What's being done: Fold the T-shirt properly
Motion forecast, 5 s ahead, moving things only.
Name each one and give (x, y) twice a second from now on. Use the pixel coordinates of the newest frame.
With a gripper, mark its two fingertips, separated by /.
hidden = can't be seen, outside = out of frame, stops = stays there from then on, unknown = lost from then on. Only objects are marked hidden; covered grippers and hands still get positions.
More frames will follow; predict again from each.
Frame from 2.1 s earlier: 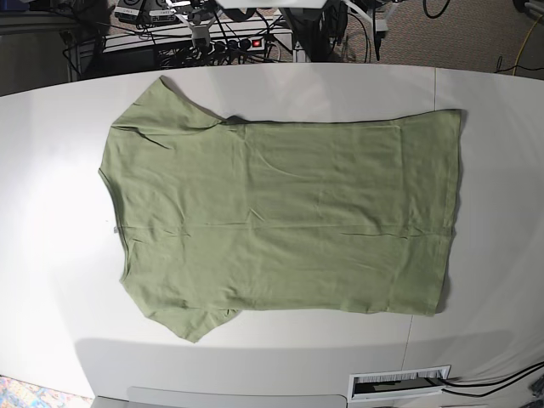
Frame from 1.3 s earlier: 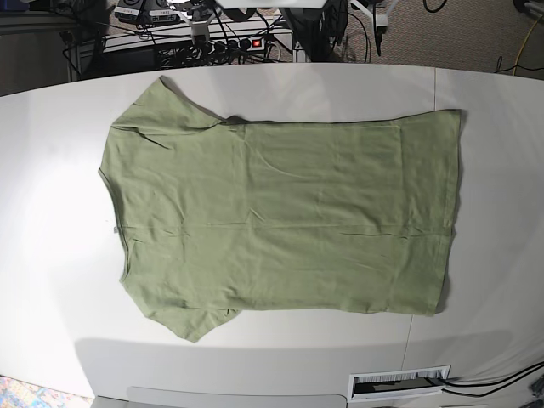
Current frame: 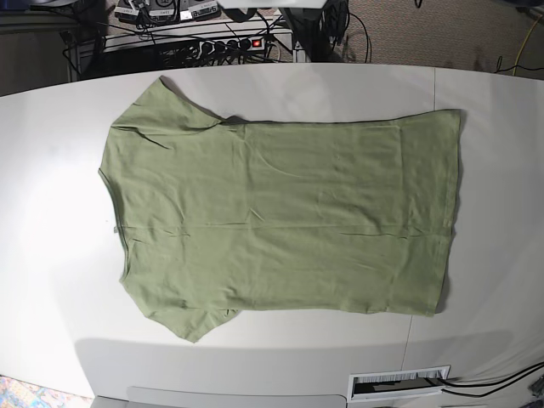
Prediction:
robot's left gripper: outside outside outside (403, 26)/(402, 25) (416, 90)/(415, 89) (415, 108)/(414, 108) (422, 114)/(416, 102) (432, 117)/(426, 105) (434, 122)/(428, 109) (407, 121)/(403, 108) (415, 128)/(413, 119)
robot's right gripper: outside outside (116, 21)/(115, 22) (115, 43)/(115, 44) (107, 71)/(107, 71) (99, 82)/(99, 82) (97, 83)/(95, 84) (97, 82)/(95, 84) (94, 88)/(92, 89) (92, 86)/(90, 88) (90, 85)/(88, 87)

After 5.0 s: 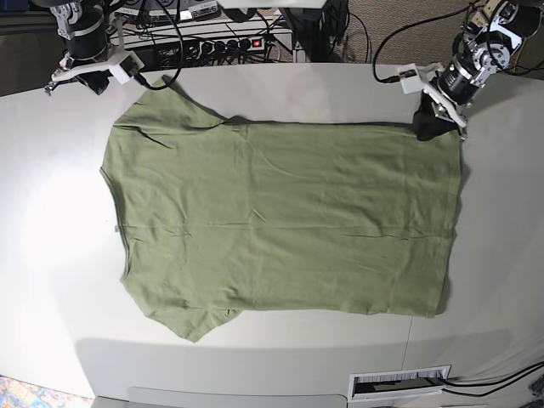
olive green T-shirt: (275, 215) (280, 215) (280, 215) (280, 215) (282, 210) (281, 207) (281, 207) (282, 204) (282, 193) (283, 177) (283, 182)
robot's left gripper: (415, 128)/(413, 119) (448, 128)/(446, 116) (441, 136)/(439, 123) (441, 144)/(440, 136) (436, 116)/(435, 114) (435, 111)/(435, 109) (435, 111)/(435, 109) (435, 110)/(435, 109) (433, 83)/(433, 82) (448, 73)/(448, 72) (450, 107)/(450, 106)
robot's right gripper: (90, 85)/(88, 87) (90, 86)/(89, 88) (90, 89)/(88, 90) (88, 89)/(86, 91) (95, 85)/(84, 97) (122, 76)/(110, 93) (145, 78)/(134, 94) (141, 92)/(140, 93) (133, 80)/(132, 81) (108, 88)/(108, 89) (111, 115)/(110, 116)

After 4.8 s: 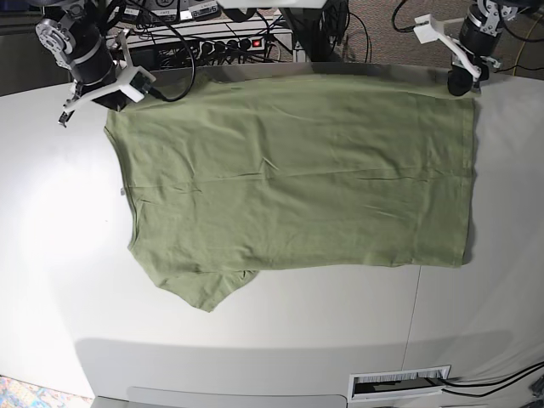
olive green T-shirt: (283, 176) (283, 191) (283, 193) (283, 194) (283, 195) (282, 196) (282, 196) (281, 195) (282, 185) (287, 173) (288, 171)
robot's left gripper: (449, 94)/(449, 93) (455, 148)/(454, 147) (444, 161)/(443, 160) (437, 162)/(436, 161) (437, 161)/(436, 160) (442, 166)/(432, 154) (433, 161)/(433, 161) (430, 149)/(430, 149) (434, 132)/(434, 131) (430, 103)/(430, 103) (431, 105)/(431, 105)
robot's right gripper: (108, 104)/(108, 105) (115, 132)/(114, 133) (117, 156)/(116, 156) (119, 168)/(118, 169) (118, 179)/(117, 179) (118, 180)/(110, 185) (114, 188)/(114, 189) (128, 168)/(128, 168) (100, 149)/(100, 150) (96, 149)/(96, 149) (113, 145)/(113, 145)

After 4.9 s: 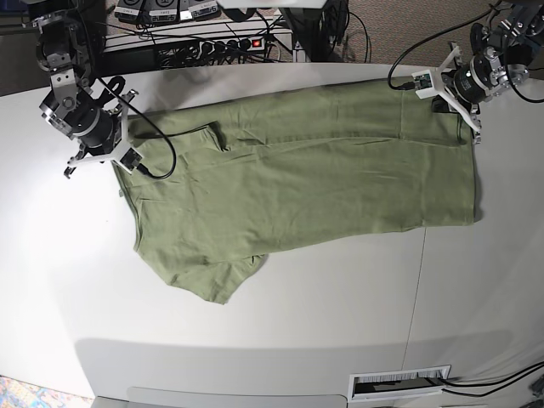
olive green T-shirt: (288, 172) (286, 169) (281, 159) (277, 153) stops
robot's left gripper: (431, 105)/(431, 105) (432, 105)/(432, 105) (435, 92)/(435, 91) (439, 131)/(439, 131) (477, 210)/(470, 203) (482, 226)/(467, 216) (476, 224)/(461, 217) (454, 216)/(453, 216) (440, 225)/(439, 224) (437, 218)/(436, 217) (440, 210)/(439, 209)
robot's right gripper: (115, 148)/(115, 148) (113, 119)/(113, 119) (106, 105)/(106, 106) (107, 121)/(107, 122) (109, 126)/(109, 127) (124, 134)/(123, 136) (124, 134)/(122, 135) (119, 144)/(118, 146) (114, 209)/(104, 214) (133, 239)/(124, 243) (137, 240)/(127, 244)

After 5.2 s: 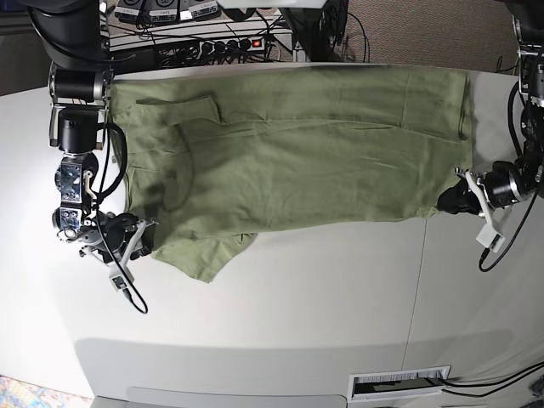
olive green T-shirt: (276, 155) (276, 154) (276, 153) (274, 152) (271, 145) (267, 131) (263, 134) (265, 129) (263, 125) (265, 123) (264, 120)
robot's left gripper: (440, 210)/(439, 209) (443, 198)/(442, 198) (445, 207)/(444, 206) (449, 209)/(448, 208) (453, 176)/(452, 175) (460, 142)/(459, 140) (459, 138)/(458, 137) (459, 138)/(458, 137) (458, 137)/(457, 136) (461, 128)/(460, 127) (461, 127)/(461, 126)
robot's right gripper: (145, 241)/(136, 245) (147, 235)/(143, 237) (136, 229)/(136, 229) (141, 236)/(140, 237) (120, 219)/(120, 220) (125, 206)/(124, 206) (130, 240)/(129, 241) (134, 216)/(133, 216) (123, 224)/(122, 224) (131, 194)/(130, 195) (116, 230)/(115, 230)

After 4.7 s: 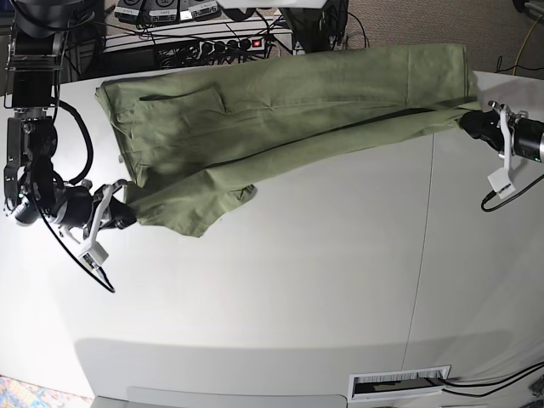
olive green T-shirt: (265, 122) (264, 119) (263, 116) (263, 116) (263, 116) (263, 116) (263, 116) (260, 116) (246, 117) (251, 125) (255, 134)
robot's left gripper: (462, 127)/(461, 126) (461, 124)/(460, 123) (461, 105)/(460, 104) (463, 109)/(454, 98) (455, 151)/(444, 141) (458, 121)/(457, 121) (446, 101)/(445, 100) (444, 113)/(443, 113) (413, 117)/(412, 117) (423, 153)/(422, 152) (411, 174)/(411, 173)
robot's right gripper: (131, 209)/(130, 209) (114, 233)/(113, 234) (126, 207)/(126, 208) (121, 203)/(120, 203) (121, 203)/(120, 203) (122, 204)/(121, 204) (122, 202)/(122, 203) (122, 203)/(122, 203) (121, 209)/(120, 210) (113, 223)/(113, 224) (117, 216)/(116, 217)

